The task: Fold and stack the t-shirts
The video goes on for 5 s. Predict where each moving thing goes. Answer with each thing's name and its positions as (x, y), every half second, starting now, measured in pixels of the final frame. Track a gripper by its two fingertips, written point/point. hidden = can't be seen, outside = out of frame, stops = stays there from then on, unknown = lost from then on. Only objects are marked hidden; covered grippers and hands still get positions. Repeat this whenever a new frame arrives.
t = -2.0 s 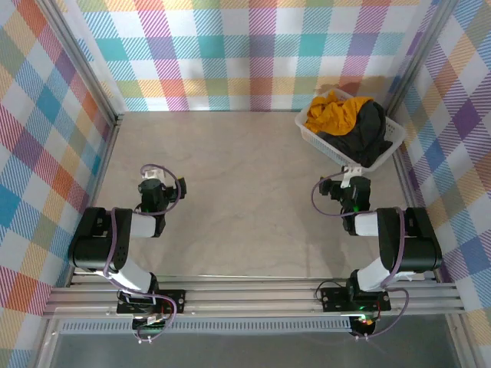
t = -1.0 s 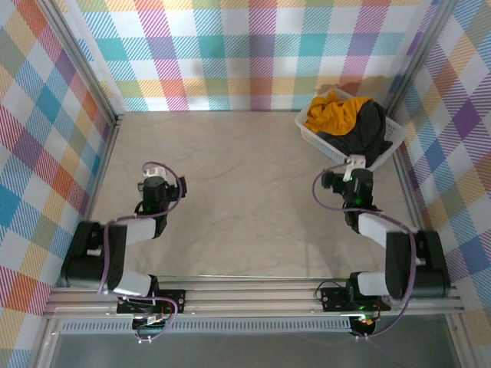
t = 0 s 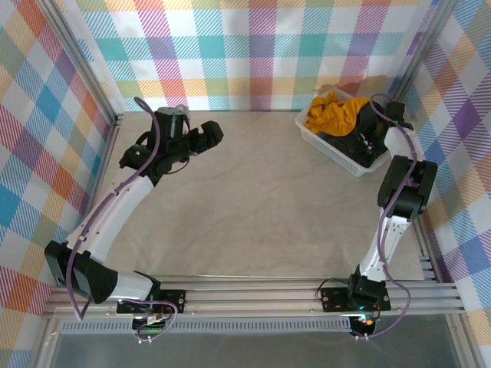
dark grey t-shirt: (359, 136) (359, 127) (361, 91) (331, 62) (292, 113) (252, 165) (249, 171) (255, 167) (259, 165) (260, 171) (261, 178)
robot's left gripper: (194, 143)/(217, 132) (195, 145)/(217, 134) (200, 147)/(222, 136) (162, 151)/(188, 137) (174, 169)/(194, 160) (203, 216)/(222, 207) (207, 210)/(224, 200) (209, 190)/(227, 181) (226, 188)/(246, 183) (203, 200)/(222, 183) (223, 169)/(225, 167)
robot's right gripper: (360, 138)/(367, 147) (374, 109)/(374, 109) (397, 12)/(397, 12) (269, 47)/(270, 47) (268, 145)/(285, 150) (275, 184)/(288, 189) (280, 175)/(280, 175) (289, 118)/(289, 118) (298, 124)/(298, 124) (319, 145)/(319, 145) (312, 179)/(312, 179)

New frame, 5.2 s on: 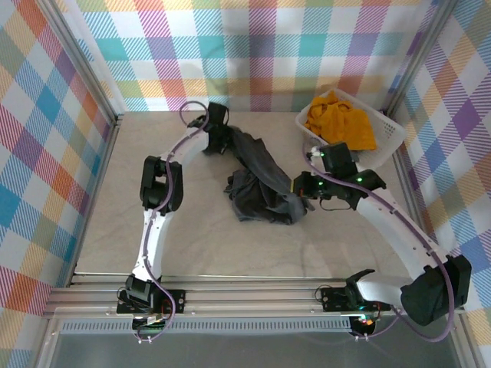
dark grey t-shirt: (261, 180) (255, 177) (249, 173) (244, 170) (244, 170) (240, 167) (230, 137) (225, 130) (230, 170) (233, 182) (233, 182)
white laundry basket: (351, 132) (351, 132) (351, 132) (351, 132) (351, 132) (351, 132) (351, 132) (351, 132) (351, 132) (351, 132) (361, 131)
orange t-shirt: (341, 123) (341, 123) (341, 123) (341, 123) (341, 123) (341, 123) (341, 123) (341, 123) (341, 123) (341, 123) (352, 123)
robot's left gripper: (227, 141)/(227, 140) (250, 90)/(250, 89) (244, 142)/(261, 128) (198, 205)/(210, 186) (213, 214)/(221, 200) (202, 192)/(203, 192) (163, 107)/(163, 107) (137, 78)/(137, 77) (172, 212)/(172, 212) (169, 221)/(170, 220) (170, 221)/(170, 221)
robot's right gripper: (293, 188)/(293, 188) (221, 198)/(222, 198) (272, 167)/(284, 169) (277, 153)/(290, 159) (275, 154)/(278, 156) (278, 141)/(278, 141) (269, 79)/(269, 79) (269, 84)/(269, 84) (278, 184)/(282, 186) (281, 155)/(293, 160) (298, 138)/(307, 142)

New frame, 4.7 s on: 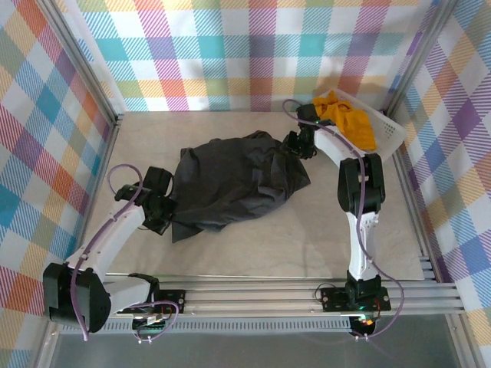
dark grey t-shirt: (233, 182) (233, 182) (232, 182) (231, 182) (231, 182) (233, 180) (238, 178) (242, 184) stops
white laundry basket: (351, 132) (368, 131) stops
orange t-shirt: (341, 123) (360, 123) stops
robot's left gripper: (168, 220)/(169, 220) (170, 221)/(170, 220) (166, 220)/(166, 220) (161, 219)/(161, 219) (161, 219)/(161, 218) (160, 211)/(160, 211) (156, 208)/(156, 208) (156, 213)/(156, 213) stops
robot's right gripper: (287, 149)/(297, 153) (309, 130)/(318, 135) (304, 141)/(314, 147) (295, 166)/(304, 173) (297, 174)/(297, 174) (309, 159)/(309, 159) (334, 168)/(334, 168) (340, 196)/(347, 202) (319, 177)/(326, 184) (314, 181)/(319, 187) (316, 185)/(317, 185)

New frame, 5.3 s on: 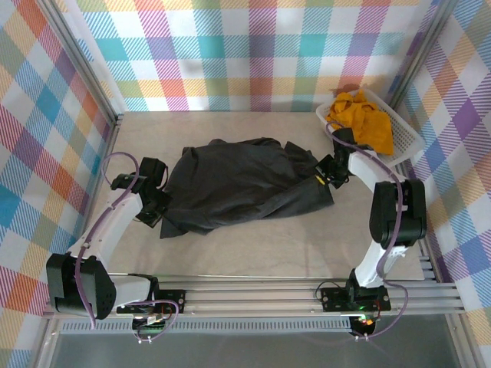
dark grey t-shirt: (243, 184) (241, 183) (246, 185) (251, 188) stops
robot's left gripper: (159, 215)/(159, 214) (161, 214)/(162, 213) (167, 220)/(167, 219) (172, 232)/(184, 220) (166, 229)/(177, 216) (164, 224)/(172, 213) (164, 197)/(171, 184) (194, 183)/(194, 183) (216, 197)/(217, 196) (172, 186)/(181, 181) (202, 201)/(212, 199)
robot's right gripper: (321, 179)/(321, 179) (331, 200)/(331, 200) (338, 233)/(338, 233) (351, 213)/(351, 213) (350, 212)/(350, 212) (350, 214)/(350, 214) (348, 214)/(348, 214) (346, 212)/(346, 212) stops

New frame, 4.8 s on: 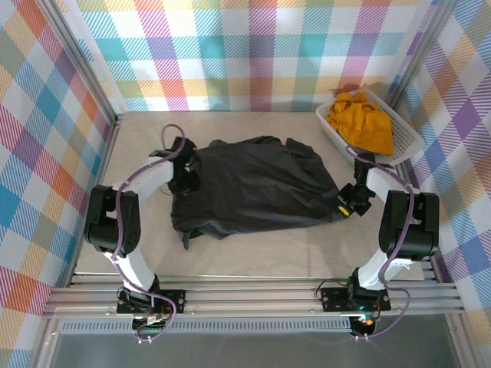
dark grey t-shirt: (253, 189) (253, 189) (253, 189) (253, 189) (253, 189) (253, 181) (248, 149) (235, 105) (232, 109) (228, 112) (231, 105)
robot's left gripper: (187, 192)/(196, 189) (203, 211)/(215, 211) (202, 225)/(203, 226) (203, 214)/(211, 213) (179, 244)/(192, 245) (188, 233)/(188, 233) (157, 109)/(157, 108) (112, 63)/(112, 62) (79, 53)/(79, 52) (122, 55)/(121, 55) (83, 13)/(83, 12)
robot's right gripper: (344, 211)/(344, 211) (344, 211)/(344, 211) (343, 210)/(343, 210) (343, 209)/(343, 209) (342, 208)/(342, 208) (341, 206)/(341, 206) (345, 105)/(345, 105) (359, 57)/(359, 57) (368, 57)/(368, 57) (322, 43)/(322, 43) (352, 27)/(352, 27)

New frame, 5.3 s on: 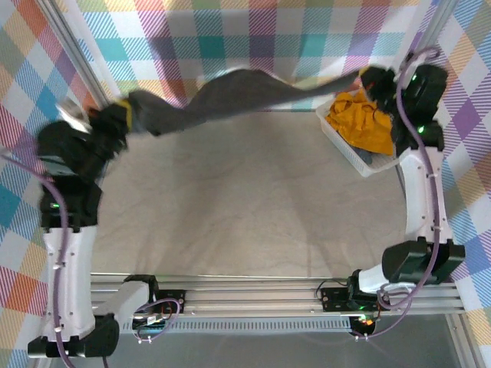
dark grey t-shirt: (234, 98) (240, 152) (244, 171) (247, 184) (247, 184) (249, 176) (249, 172) stops
robot's left gripper: (130, 103)/(129, 103) (188, 245)/(188, 245) (179, 240)/(179, 239) (172, 255)/(172, 254) (178, 241)/(178, 240) (178, 197)/(178, 197) (174, 191)/(175, 191) (172, 184)/(173, 183) (158, 191)/(167, 181) (166, 228)/(172, 215) (166, 222)/(167, 222)
robot's right gripper: (362, 71)/(362, 71) (335, 196)/(335, 196) (345, 204)/(345, 204) (358, 215)/(358, 215) (353, 220)/(353, 220) (346, 190)/(346, 190) (340, 181)/(340, 181) (337, 174)/(337, 174) (330, 170)/(342, 177) (329, 196)/(341, 205) (334, 204)/(337, 206)

